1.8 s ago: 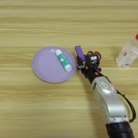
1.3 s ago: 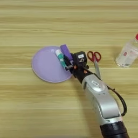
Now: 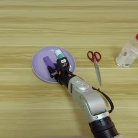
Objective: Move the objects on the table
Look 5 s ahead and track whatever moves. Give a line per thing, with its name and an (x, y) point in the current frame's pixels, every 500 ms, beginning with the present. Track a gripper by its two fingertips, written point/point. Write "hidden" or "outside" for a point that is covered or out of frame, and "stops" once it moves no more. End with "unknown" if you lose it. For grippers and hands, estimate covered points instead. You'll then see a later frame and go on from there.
red-handled scissors: (96, 65) (96, 65) (96, 65) (96, 65) (96, 65) (96, 65) (96, 65) (98, 65) (100, 64) (102, 64) (105, 64)
black two-finger gripper: (48, 66)/(55, 63) (46, 66)/(55, 63) (45, 66)/(60, 60) (47, 59)/(68, 51) (61, 55)/(84, 50) (78, 53)/(102, 51) (87, 57)/(110, 53) (92, 60)/(112, 53) (96, 62)/(115, 53) (99, 63)/(119, 54) (102, 64)/(122, 54)

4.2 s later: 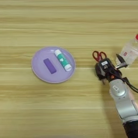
red-handled scissors: (101, 64) (103, 64) (105, 64) (105, 64) (105, 63) (107, 63) stops
black two-finger gripper: (97, 63)/(116, 54) (100, 64)/(120, 54) (99, 63)/(118, 53) (91, 61)/(109, 51) (97, 60)/(116, 49) (99, 60)/(119, 49) (102, 52)/(124, 44) (105, 44)/(130, 38) (122, 39)/(137, 39) (127, 41)/(137, 44) (122, 47)/(137, 48)

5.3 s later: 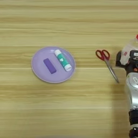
clear plastic bottle with red cap: (130, 52) (130, 51) (129, 49) (128, 47) (127, 44) (111, 45) (99, 46) (98, 49) stops
black two-finger gripper: (121, 50)/(137, 51) (119, 50)/(137, 50) (119, 48)/(137, 48) (118, 45)/(135, 46) (118, 43)/(134, 44) (103, 45)/(119, 45) (90, 46)/(107, 47) (89, 49)/(106, 49) (88, 49)/(108, 48) (86, 50)/(109, 48) (87, 50)/(109, 49)

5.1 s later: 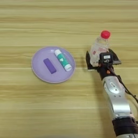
green and white glue stick: (63, 60) (63, 60) (63, 60) (63, 60) (63, 60) (63, 60) (63, 60) (62, 59) stops
black two-finger gripper: (87, 51)/(109, 49) (88, 57)/(110, 55) (75, 66)/(98, 61) (66, 63)/(86, 56) (61, 61)/(79, 53) (60, 62)/(77, 53) (57, 64)/(74, 53) (57, 64)/(74, 53) (58, 64)/(74, 53) (56, 64)/(72, 53) (54, 64)/(69, 52)

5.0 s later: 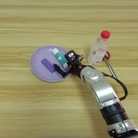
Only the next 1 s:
purple rectangular block: (48, 65) (48, 65) (52, 62)

